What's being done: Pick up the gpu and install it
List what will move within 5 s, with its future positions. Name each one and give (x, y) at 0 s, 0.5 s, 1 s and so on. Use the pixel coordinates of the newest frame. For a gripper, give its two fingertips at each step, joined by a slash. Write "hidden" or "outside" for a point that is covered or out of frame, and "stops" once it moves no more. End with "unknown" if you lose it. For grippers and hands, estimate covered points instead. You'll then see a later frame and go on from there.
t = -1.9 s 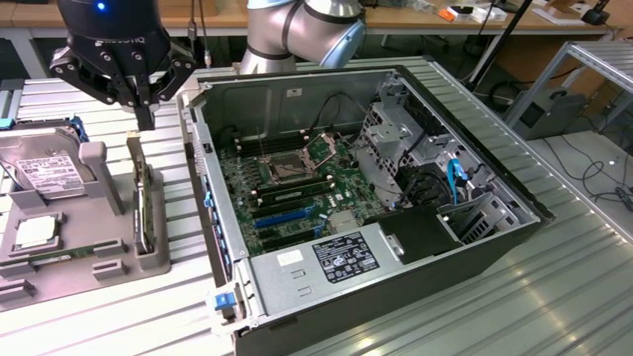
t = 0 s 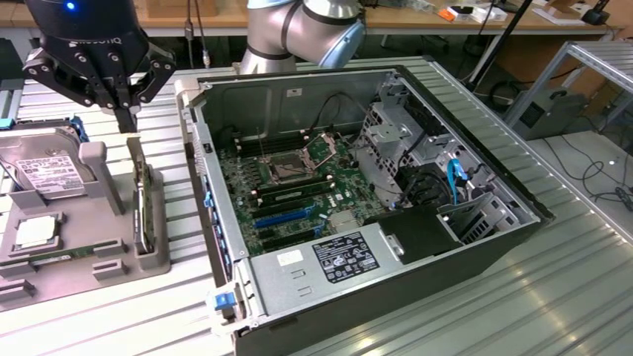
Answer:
gripper: (129, 126)/(129, 126) (129, 126)/(128, 126) (129, 126)/(128, 126) (133, 126)/(124, 127) (144, 124)/(112, 127) (144, 124)/(112, 127) (144, 125)/(113, 128) stops

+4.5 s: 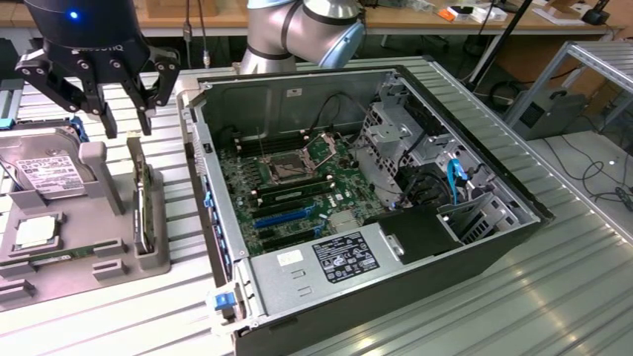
gripper: (145, 129)/(114, 131) (145, 130)/(114, 132) (146, 131)/(115, 134) (146, 133)/(115, 135) (146, 134)/(116, 137) (147, 136)/(116, 138) (147, 137)/(117, 140) (147, 138)/(118, 141) stops

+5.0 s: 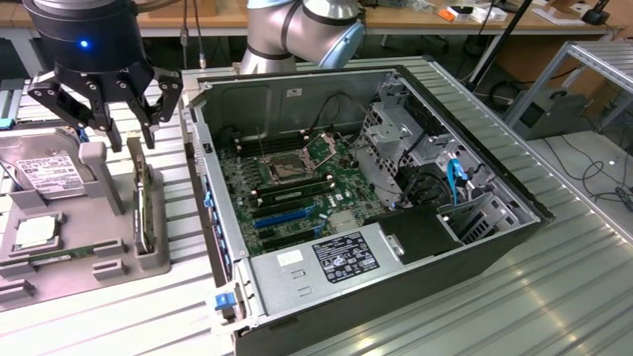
gripper: (149, 142)/(119, 145) (149, 144)/(119, 146) (149, 145)/(120, 148) (150, 145)/(120, 148) (150, 147)/(121, 150) (150, 148)/(121, 151) (151, 150)/(122, 153) (151, 151)/(122, 154) (152, 153)/(123, 156) stops

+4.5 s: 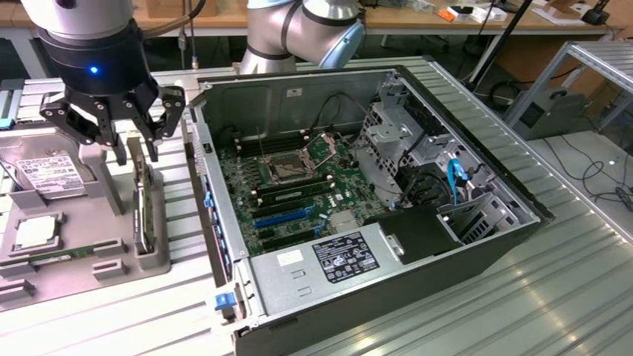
gripper: (152, 155)/(124, 159) (153, 157)/(125, 160) (153, 158)/(125, 162) (154, 160)/(126, 163) (154, 161)/(126, 165) (154, 163)/(127, 166) (154, 164)/(127, 167) stops

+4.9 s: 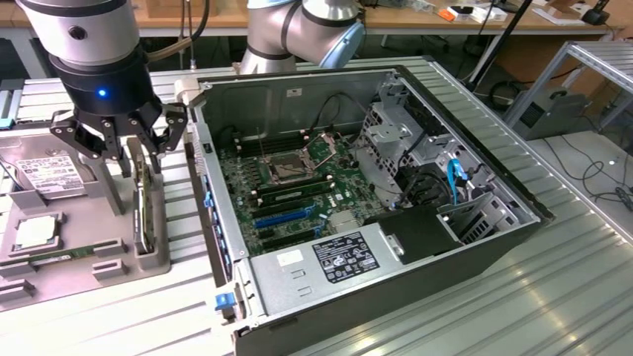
gripper: (155, 168)/(128, 171) (154, 169)/(127, 172) (149, 170)/(122, 174) (145, 172)/(118, 175) (144, 174)/(116, 177) (144, 176)/(117, 180) (145, 180)/(119, 183) (147, 185)/(121, 189) (151, 187)/(125, 190) stops

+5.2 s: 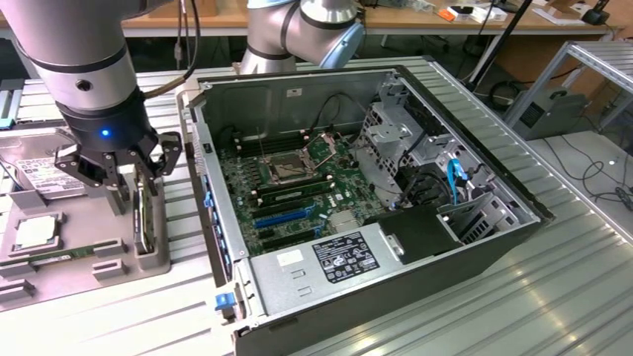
gripper: (152, 190)/(127, 195) (153, 193)/(128, 198) (154, 197)/(129, 201) (154, 198)/(130, 203) (155, 200)/(131, 205) (156, 202)/(131, 207) (156, 203)/(132, 208) (156, 203)/(132, 208) (154, 204)/(134, 207) stops

